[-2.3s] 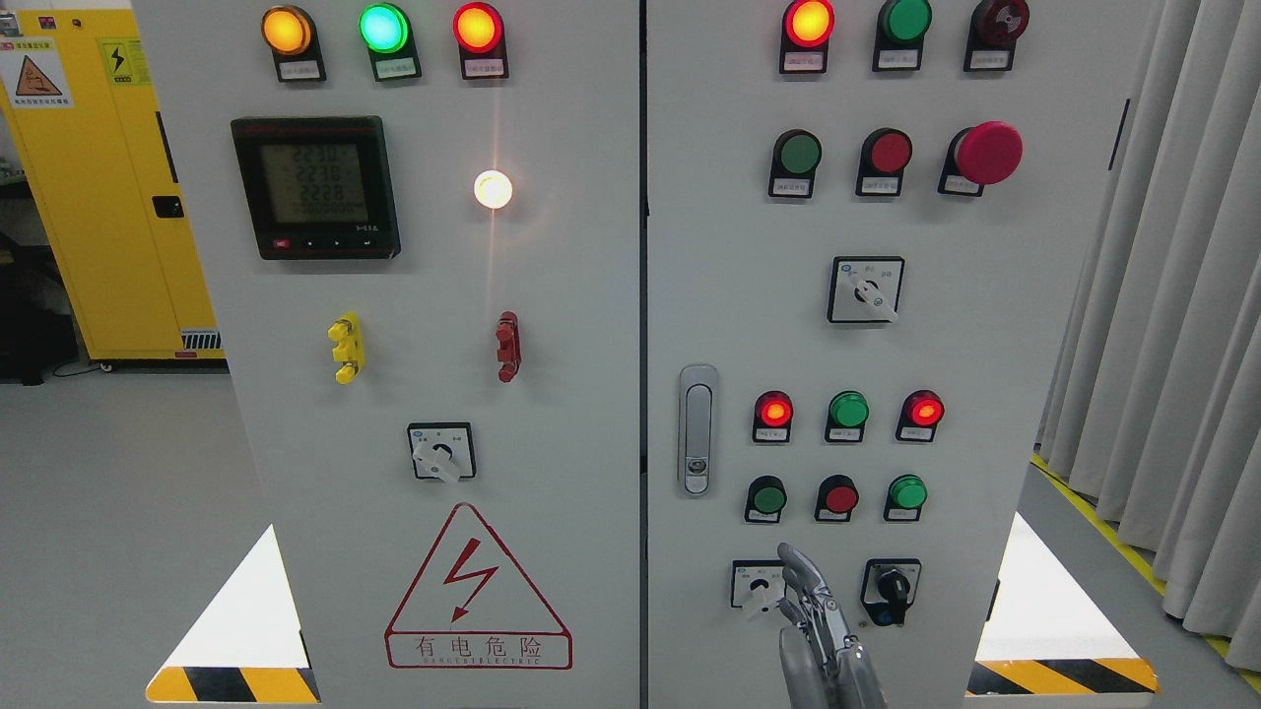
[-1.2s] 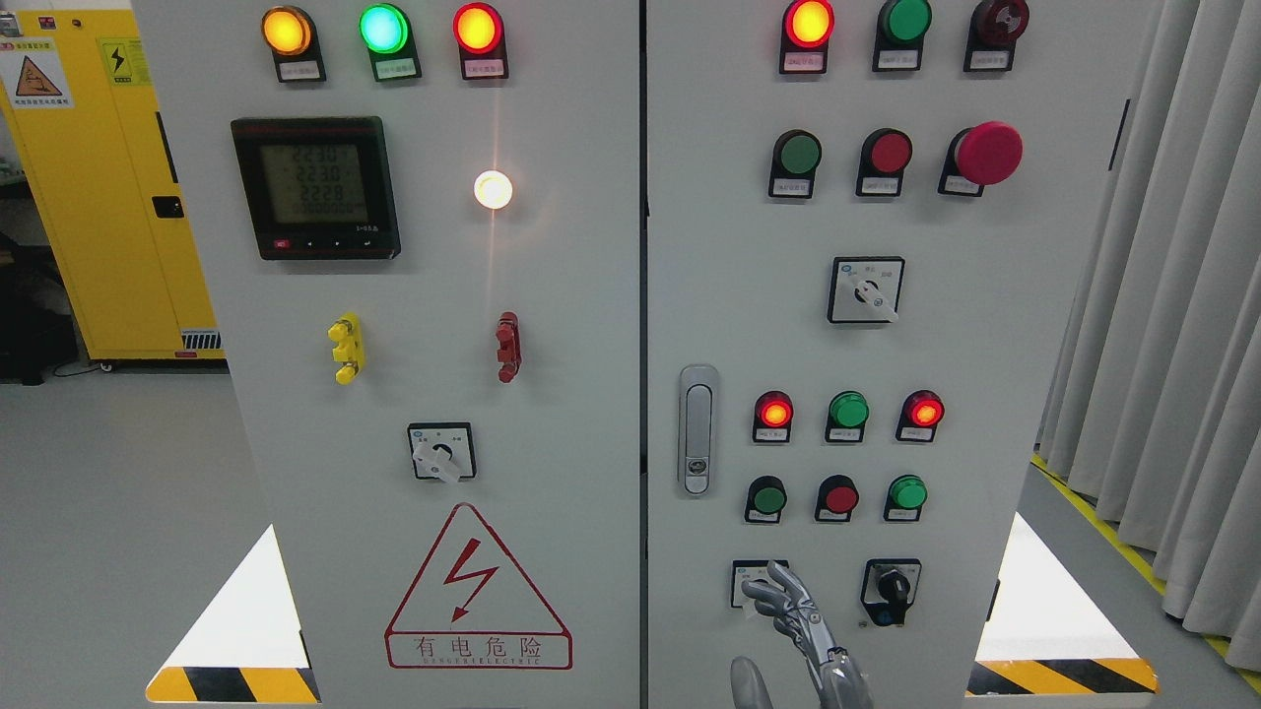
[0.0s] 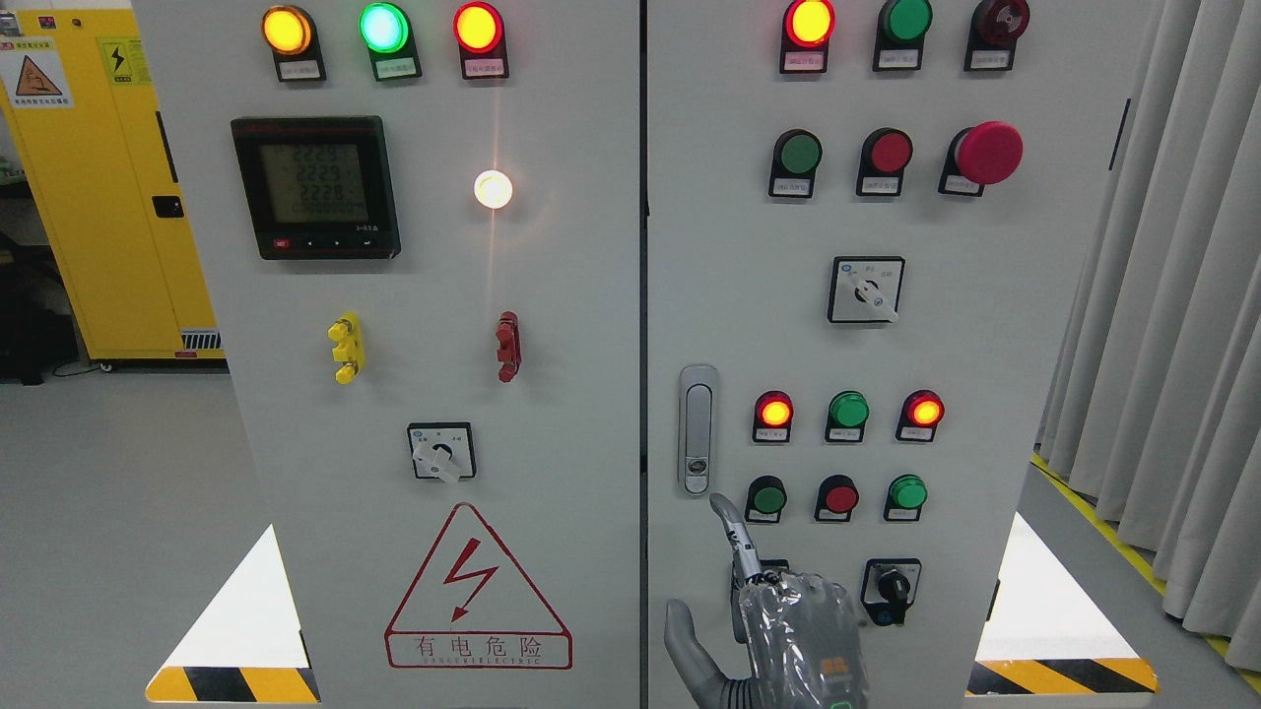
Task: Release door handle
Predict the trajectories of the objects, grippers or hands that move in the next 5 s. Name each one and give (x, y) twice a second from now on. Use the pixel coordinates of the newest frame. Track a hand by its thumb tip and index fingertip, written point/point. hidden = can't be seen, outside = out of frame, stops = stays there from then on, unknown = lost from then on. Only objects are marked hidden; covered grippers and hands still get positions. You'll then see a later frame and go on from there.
robot hand: (676, 603)/(715, 498) (667, 583)/(701, 482) (664, 572)/(694, 472) (665, 566)/(695, 468) (668, 559)/(696, 465) (672, 553)/(696, 462) (673, 555)/(696, 461) (672, 560)/(696, 463) (672, 566)/(696, 465) (672, 572)/(696, 473) (674, 575)/(699, 483)

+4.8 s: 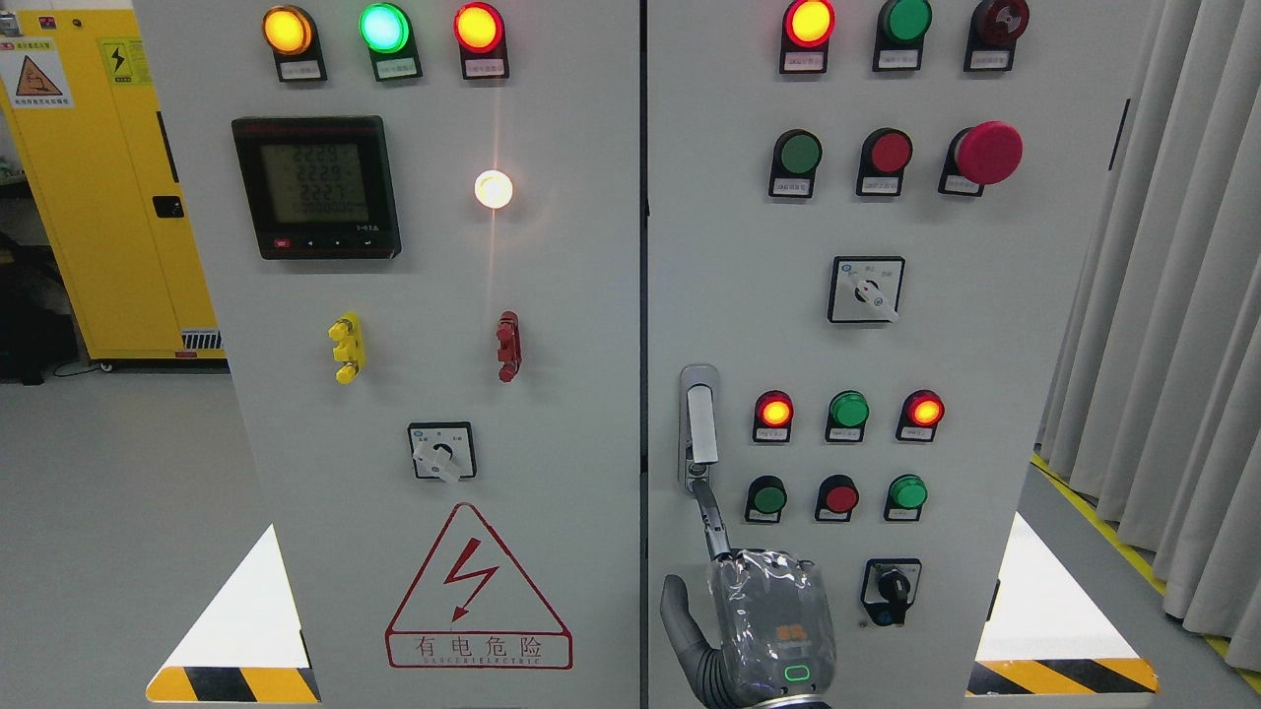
robot hand: (672, 577)/(697, 481) (679, 573)/(699, 490) (692, 565)/(702, 509) (707, 542)/(722, 540) (692, 522)/(736, 552) (672, 505)/(735, 538) (660, 486)/(732, 515) (669, 468)/(735, 503) (676, 460)/(738, 496) (681, 453)/(742, 489) (687, 449)/(745, 486)

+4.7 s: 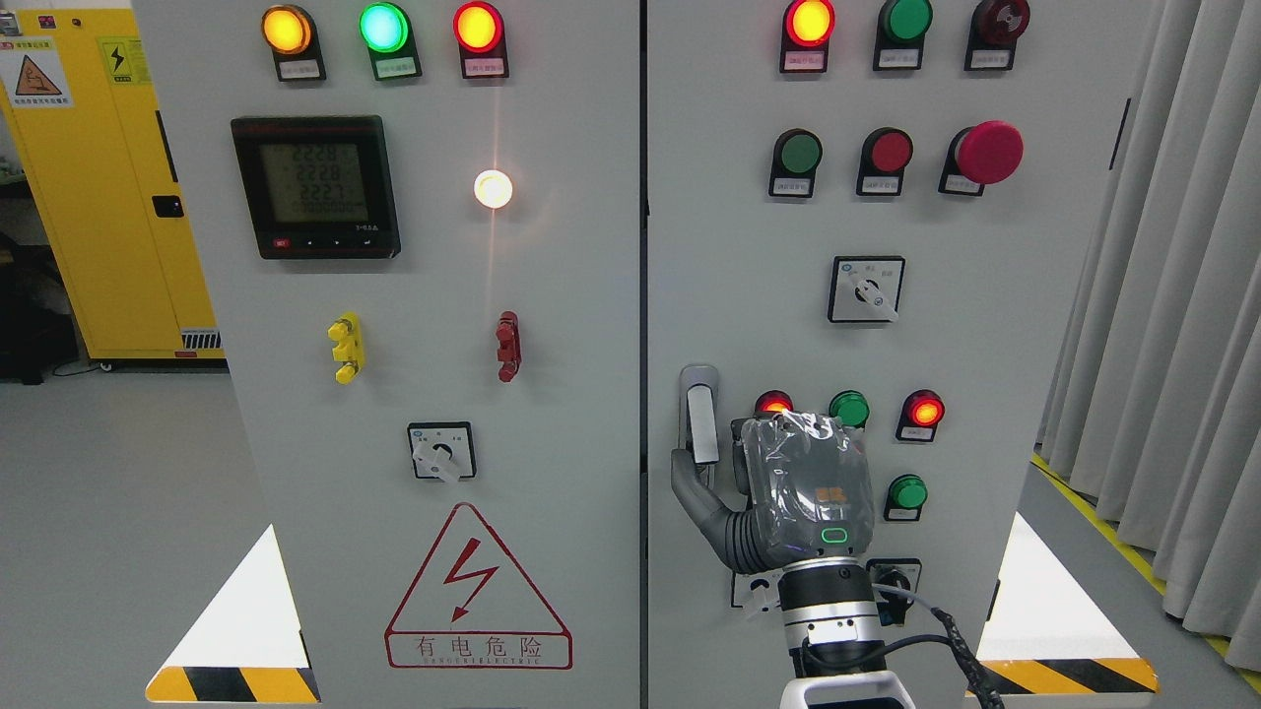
silver door handle: (701, 423) (706, 423) (711, 422) (714, 421) (716, 421) (718, 419) stops
robot hand: (682, 451)/(743, 486) (690, 447)/(747, 486) (698, 443)/(751, 486) (703, 441)/(754, 486) (708, 441)/(756, 486) (714, 441)/(759, 486) (720, 439)/(762, 485) (725, 438)/(765, 483) stops

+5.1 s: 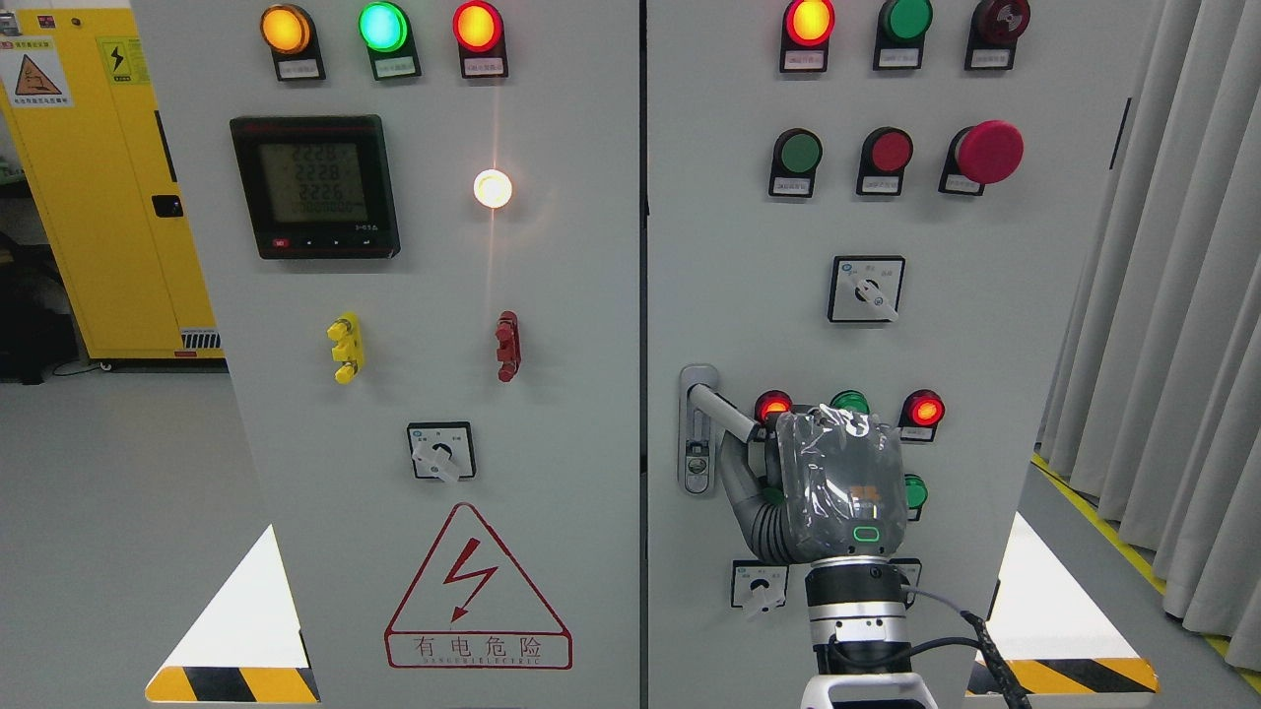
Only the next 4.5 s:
robot hand: (729, 433)/(772, 479) (731, 433)/(776, 479) (733, 433)/(778, 479) (735, 429)/(780, 475) (735, 426)/(780, 473) (736, 423)/(781, 472) (738, 422)/(783, 472) (743, 432)/(787, 484) (759, 466)/(796, 511) (798, 494)/(815, 501)

